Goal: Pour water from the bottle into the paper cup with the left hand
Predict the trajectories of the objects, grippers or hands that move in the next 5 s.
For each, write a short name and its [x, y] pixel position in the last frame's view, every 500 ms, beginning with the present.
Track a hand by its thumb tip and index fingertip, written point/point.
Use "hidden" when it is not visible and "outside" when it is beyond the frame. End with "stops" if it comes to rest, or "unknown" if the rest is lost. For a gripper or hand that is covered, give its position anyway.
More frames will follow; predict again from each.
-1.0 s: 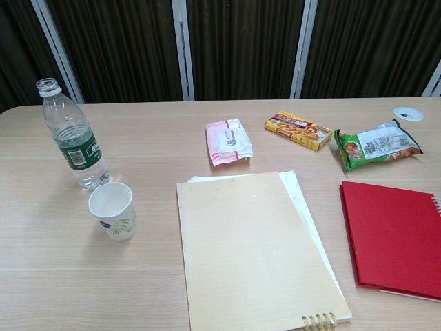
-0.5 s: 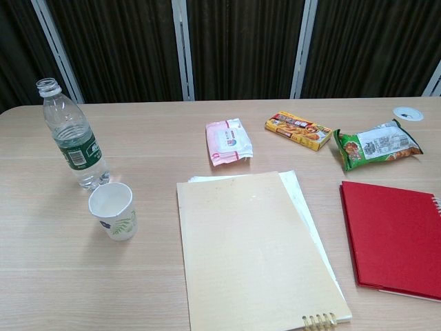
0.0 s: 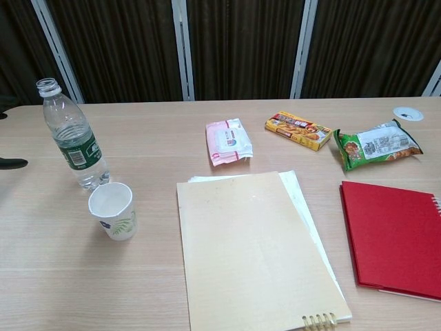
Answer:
clear plastic water bottle with green label: [74, 139] [74, 139] [81, 138] [78, 134] [74, 117] [56, 138] [53, 155] [60, 162] [59, 160] [60, 159] [64, 160]
left robot hand: [27, 163]/[17, 102] [77, 163]/[65, 114] [102, 157]/[95, 116] [98, 142]/[101, 130] [95, 128]/[99, 116] [70, 155]/[79, 133] [58, 174]/[74, 143] [57, 180]/[81, 144] [48, 175]/[78, 142] [49, 173]/[80, 140] [52, 174]/[84, 141]

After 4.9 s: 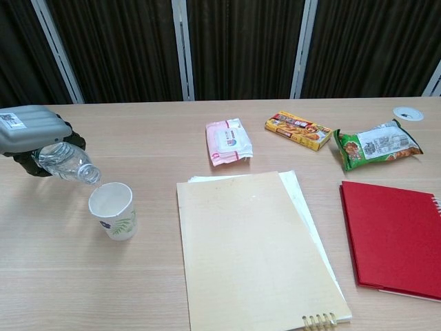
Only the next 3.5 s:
clear plastic water bottle with green label: [63, 161] [66, 159] [67, 143] [75, 105] [91, 113] [95, 131] [93, 138] [93, 139]
left robot hand: [52, 174]/[83, 141] [56, 174]/[86, 140] [70, 161]/[90, 135] [92, 121]/[101, 107] [109, 121]/[114, 110] [112, 139]/[117, 128] [114, 148]/[114, 125] [108, 155]/[106, 117]

